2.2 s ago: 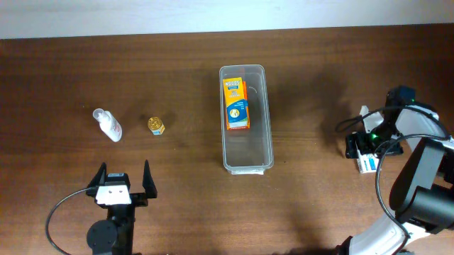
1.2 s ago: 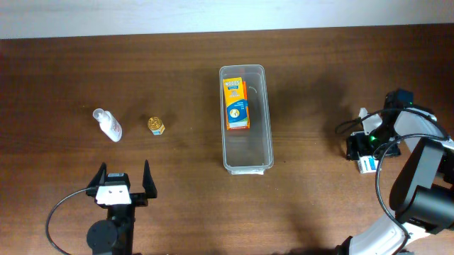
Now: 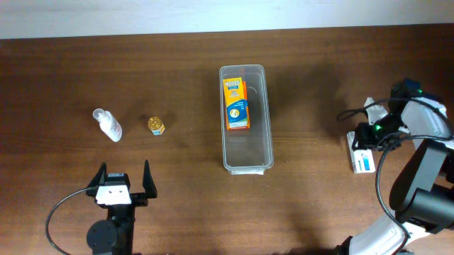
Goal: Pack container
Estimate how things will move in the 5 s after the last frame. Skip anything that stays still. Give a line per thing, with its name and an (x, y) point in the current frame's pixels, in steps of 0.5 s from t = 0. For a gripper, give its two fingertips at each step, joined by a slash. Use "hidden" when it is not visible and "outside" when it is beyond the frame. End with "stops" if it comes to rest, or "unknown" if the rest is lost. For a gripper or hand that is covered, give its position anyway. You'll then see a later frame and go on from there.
white Panadol box: (361, 152) (361, 152) (361, 152) (361, 152) (361, 152) (362, 152) (363, 152) (339, 142) (313, 131) (287, 122) (264, 123)
robot's right gripper: (353, 148)/(367, 149) (355, 143)/(375, 144) (355, 148)/(376, 148) (353, 149)/(373, 149) (352, 152)/(370, 153) (350, 155)/(369, 155) (356, 154)/(366, 154) (352, 148)/(361, 149) (323, 120)/(333, 119) (276, 127)/(287, 126) (257, 123)/(269, 123)

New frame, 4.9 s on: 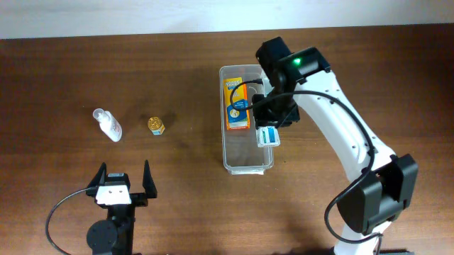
white Panadol box: (265, 125) (260, 125) (255, 143) (255, 147) stops
robot's right gripper: (258, 125)/(269, 125) (254, 128)/(265, 128) (248, 143)/(259, 142) (247, 148)/(259, 147) (245, 150)/(263, 149) (247, 150)/(266, 149) (250, 104)/(275, 103) (320, 97)/(360, 102) (400, 100)/(439, 118) (427, 101)/outside (427, 100)/outside

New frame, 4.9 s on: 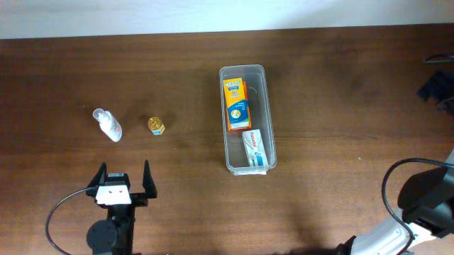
robot's left gripper: (106, 165)/(145, 162) (95, 158)/(137, 155) (82, 152)/(131, 152) (88, 125)/(135, 129) (76, 90)/(121, 89) (72, 94)/(113, 89) (78, 111)/(115, 103) (89, 129)/(122, 120) (88, 125)/(121, 116) (90, 132)/(122, 123) (90, 131)/(122, 122)

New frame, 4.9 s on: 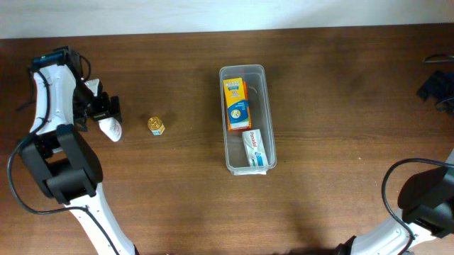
small white bottle: (108, 125) (108, 125) (106, 127) (106, 123) (106, 120) (111, 97) (173, 57) (247, 55) (259, 70) (255, 82) (254, 88)
robot's left gripper: (90, 131)/(122, 122) (92, 130)/(121, 122) (101, 129)/(116, 125) (105, 131)/(114, 128) (107, 132)/(116, 129) (104, 99)/(113, 97) (167, 63)/(177, 62) (249, 59)/(259, 58) (255, 79)/(265, 77) (248, 84)/(258, 82) (248, 88)/(257, 87)

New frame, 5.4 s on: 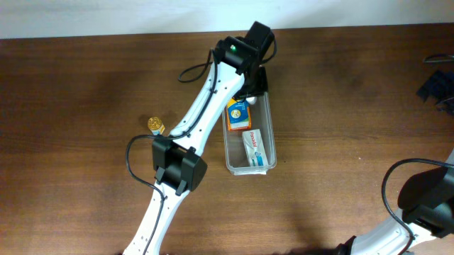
robot's left gripper: (247, 94)/(257, 93) (248, 96)/(258, 95) (249, 96)/(258, 94) (249, 95)/(258, 94) (249, 96)/(258, 94) (249, 98)/(258, 97) (248, 99)/(260, 96) (249, 98)/(261, 96) (253, 87)/(265, 85) (239, 68)/(256, 64) (180, 59)/(215, 53)

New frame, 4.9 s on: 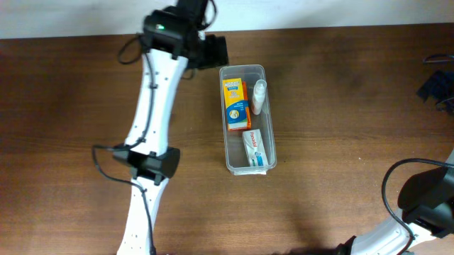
small gold-lidded jar: hidden (156, 126) (156, 126) (156, 126) (156, 126) (156, 126) (156, 126) (157, 127) (157, 125) (157, 121) (157, 117)
robot's left gripper: (189, 65)/(223, 59) (126, 72)/(164, 67) (119, 122)/(153, 119) (133, 123)/(164, 122) (135, 119)/(165, 121) (145, 126)/(173, 129) (148, 129)/(172, 132) (151, 131)/(169, 133) (153, 131)/(165, 133) (153, 133)/(164, 135) (152, 123)/(163, 125)

